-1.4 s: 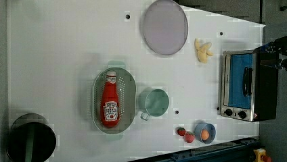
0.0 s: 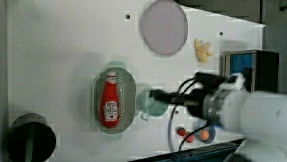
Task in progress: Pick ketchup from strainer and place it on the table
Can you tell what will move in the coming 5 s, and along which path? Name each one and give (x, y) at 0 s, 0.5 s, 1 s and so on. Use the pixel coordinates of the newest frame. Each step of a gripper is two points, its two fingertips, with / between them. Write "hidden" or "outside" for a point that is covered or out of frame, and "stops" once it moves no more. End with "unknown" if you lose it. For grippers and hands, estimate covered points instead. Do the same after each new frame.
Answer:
red ketchup bottle: (110, 101) (110, 101) (110, 101) (110, 101) (110, 100) (115, 100) (125, 92) (160, 67) (208, 47) (232, 54) (211, 65)
black robot gripper: (150, 93)/(170, 98) (116, 110)/(141, 110) (108, 108)/(128, 109) (102, 112)/(122, 112) (101, 111)/(117, 111) (105, 110)/(121, 111) (113, 101)/(130, 103) (148, 74)/(165, 80) (196, 51)/(210, 61) (223, 57)/(236, 66) (202, 69)/(214, 75)

